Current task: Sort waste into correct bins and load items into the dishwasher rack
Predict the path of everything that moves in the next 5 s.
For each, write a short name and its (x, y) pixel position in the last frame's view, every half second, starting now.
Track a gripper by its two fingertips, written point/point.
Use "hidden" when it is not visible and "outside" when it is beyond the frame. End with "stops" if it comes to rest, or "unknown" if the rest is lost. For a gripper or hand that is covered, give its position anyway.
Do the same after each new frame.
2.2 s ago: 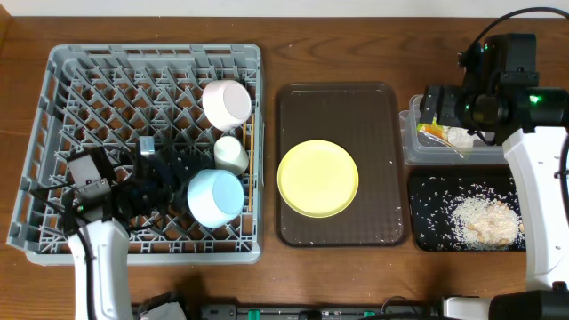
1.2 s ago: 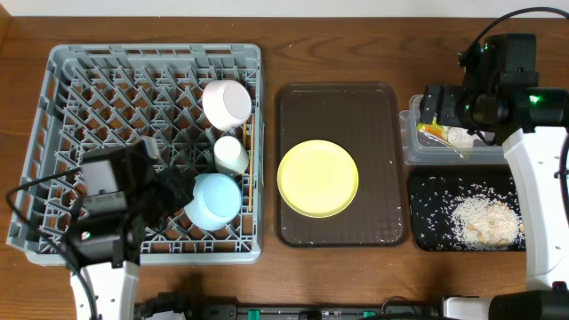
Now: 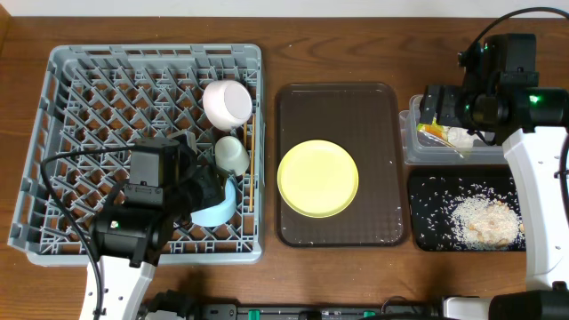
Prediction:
yellow plate: (317, 179) (317, 179) (317, 179) (337, 191) (345, 195) (347, 196) (347, 196) (300, 101) (252, 52) (204, 71) (155, 90)
robot's left gripper: (206, 181)/(225, 175) (270, 161)/(294, 161) (298, 181)/(311, 183) (349, 213)/(357, 216) (335, 199)/(350, 203) (308, 166)/(325, 169) (306, 184)/(310, 184) (297, 140)/(298, 140) (129, 52)/(130, 52) (133, 65)/(134, 65) (133, 75)/(134, 76)

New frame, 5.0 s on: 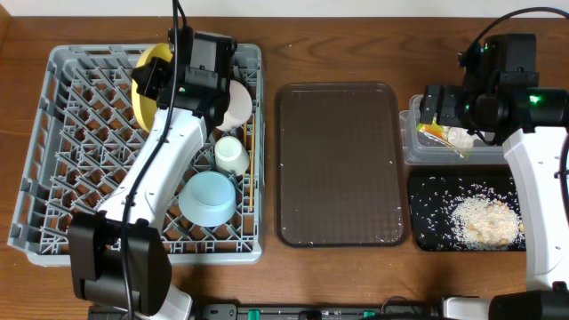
yellow plate: (155, 90) (159, 101) (163, 112) (163, 112) (178, 106) (190, 104) stops
robot's left gripper: (133, 75)/(134, 76) (145, 93)/(153, 97) (196, 96)/(213, 105) (142, 83)/(144, 83) (135, 110)/(138, 109) (147, 95)/(158, 90) (113, 88)/(152, 75) stops
robot's right gripper: (422, 104)/(470, 111) (422, 104)/(470, 111) (422, 104)/(470, 111) (422, 104)/(470, 111) (422, 104)/(470, 111) (422, 104)/(470, 111) (422, 104)/(470, 111) (422, 104)/(470, 111) (422, 104)/(470, 111) (422, 104)/(470, 111) (446, 99)/(504, 106)

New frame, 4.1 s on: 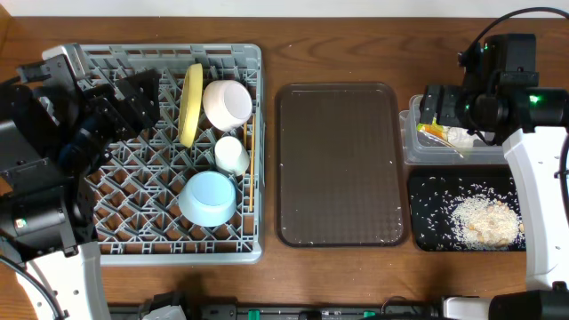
robot's left gripper: (112, 88)/(154, 75) (112, 88)/(154, 75) (112, 88)/(154, 75) (113, 89)/(154, 75) (113, 89)/(155, 75) (113, 89)/(155, 75) (113, 89)/(155, 75) (113, 89)/(155, 75) (113, 89)/(155, 75) (113, 89)/(155, 75) (116, 100)/(158, 87)
robot's right gripper: (422, 104)/(470, 111) (422, 104)/(470, 111) (456, 104)/(517, 110) (471, 152)/(544, 147) (448, 169)/(517, 158) (416, 175)/(473, 165) (395, 189)/(444, 177) (398, 188)/(447, 177) (415, 183)/(466, 178) stops

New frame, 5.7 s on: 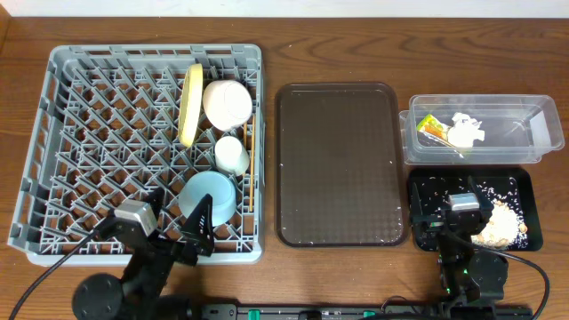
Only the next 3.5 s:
robot's left gripper: (162, 186)/(207, 193) (151, 168)/(196, 170) (162, 181)/(206, 180) (161, 180)/(207, 183) (152, 178)/(198, 176) (155, 184)/(199, 179) stops

